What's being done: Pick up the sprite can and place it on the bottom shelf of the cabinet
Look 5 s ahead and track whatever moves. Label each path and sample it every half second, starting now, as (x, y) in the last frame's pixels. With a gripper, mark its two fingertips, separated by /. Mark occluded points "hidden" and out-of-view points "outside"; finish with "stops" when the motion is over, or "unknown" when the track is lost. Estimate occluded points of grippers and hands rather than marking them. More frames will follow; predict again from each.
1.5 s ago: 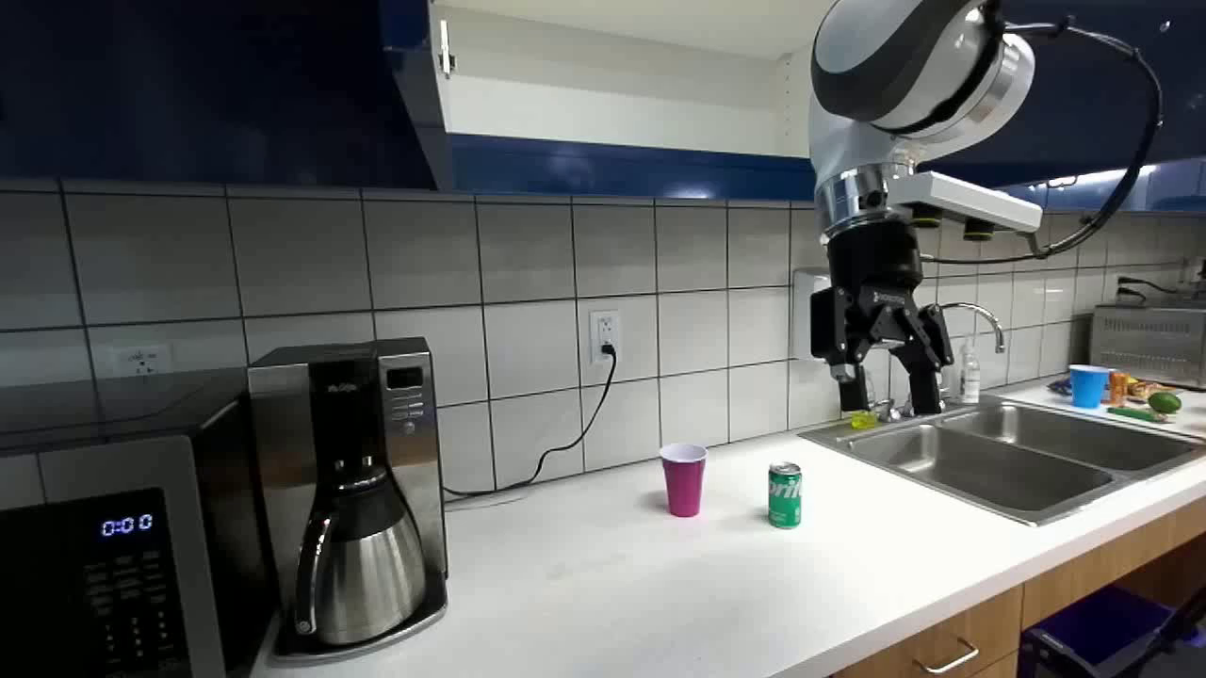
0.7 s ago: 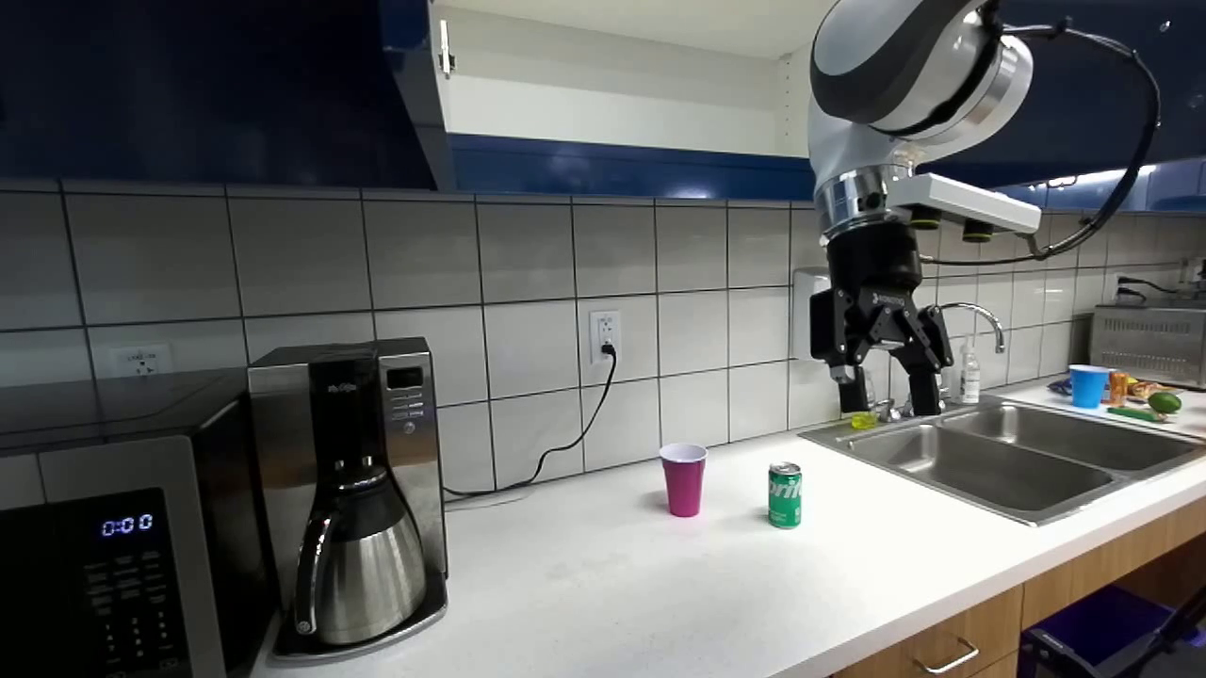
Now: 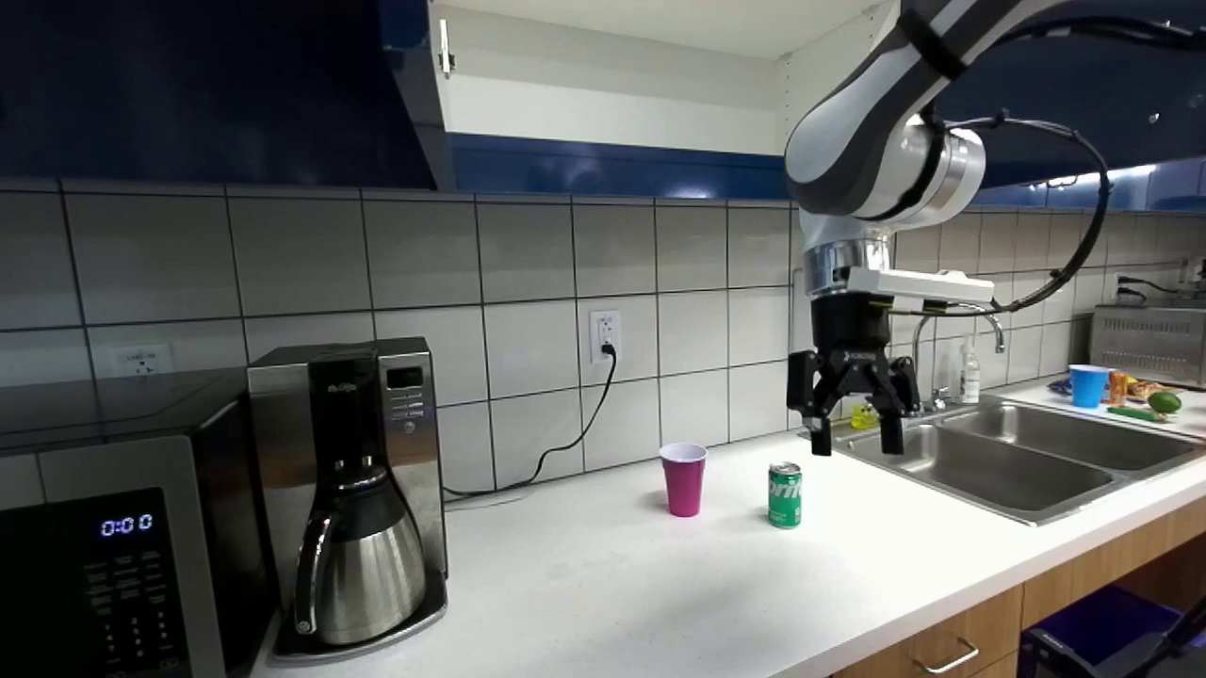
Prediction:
gripper: (889, 453)/(827, 455) (874, 492)/(816, 498) (858, 514)/(805, 521) (834, 518)/(785, 527) (818, 509)/(772, 520) (814, 499)/(769, 509) (822, 491)/(777, 501) (819, 491)/(775, 502) (814, 488)/(770, 497) (806, 493)/(776, 500) (805, 493)/(776, 500)

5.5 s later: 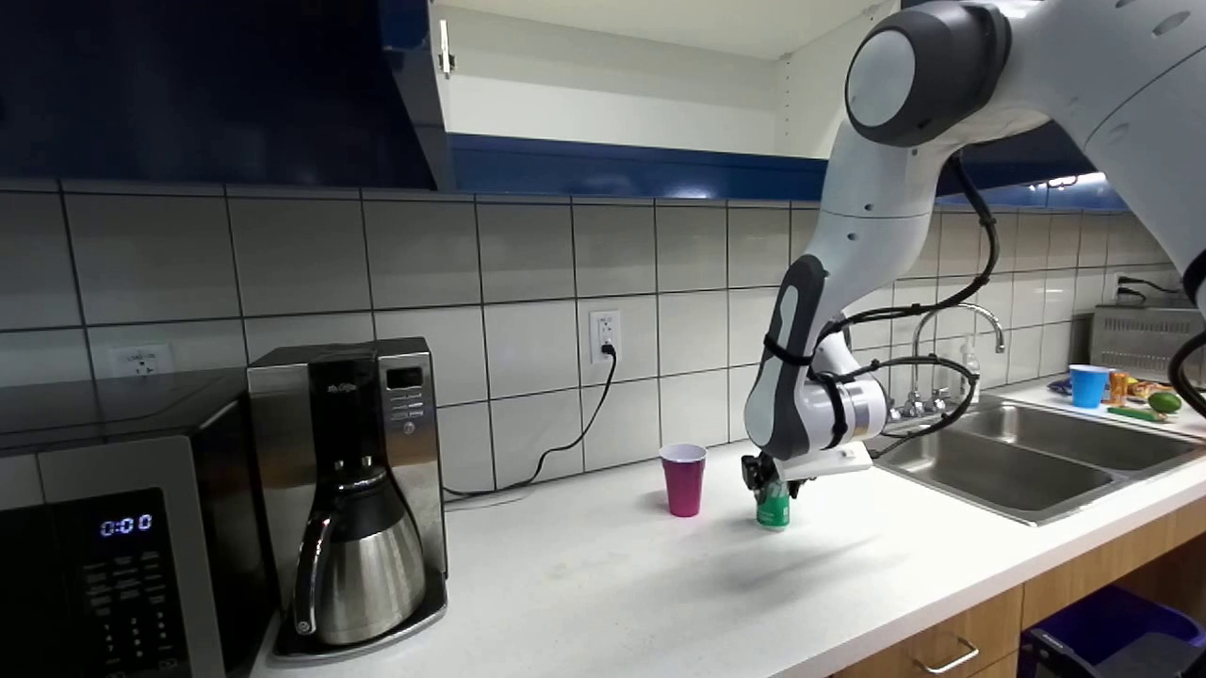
green Sprite can: (773, 497) (764, 476) (765, 451) (760, 419) (750, 378) (743, 335) (747, 285) (743, 230) (724, 186) (701, 145) (678, 104)
gripper: (791, 494)/(761, 501) (781, 476)/(751, 482) (785, 450)/(755, 457) (780, 420)/(748, 428) (771, 374)/(737, 382) (764, 337)/(725, 341) (769, 287)/(730, 290) (767, 231)/(727, 233) (749, 182)/(708, 180) (721, 136)/(681, 132) (699, 109)/(659, 103)

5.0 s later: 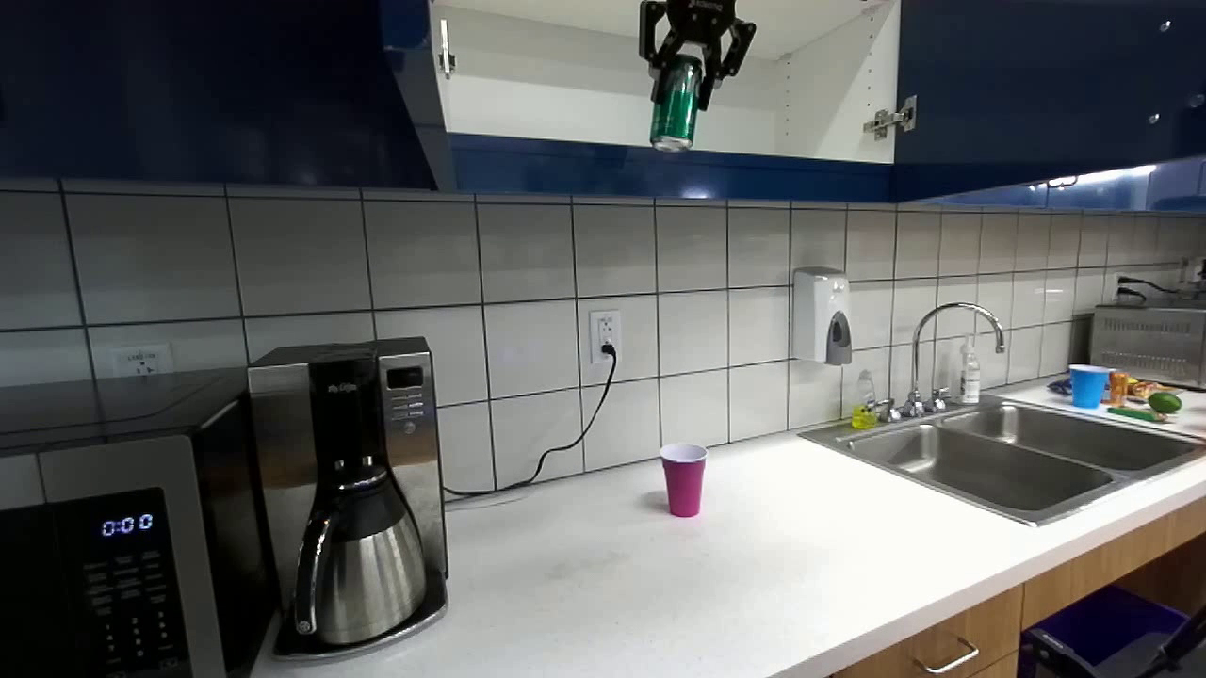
green Sprite can: (678, 104) (663, 94) (649, 85) (639, 88) (633, 101) (628, 109) stops
gripper: (699, 109)/(659, 103) (684, 93)/(644, 87) (668, 87)/(629, 81) (658, 89)/(620, 83) (651, 104)/(614, 100) (647, 115)/(611, 112) (654, 110)/(603, 105) (657, 106)/(603, 101) (655, 102)/(599, 94) (682, 86)/(622, 80) (731, 95)/(666, 88)

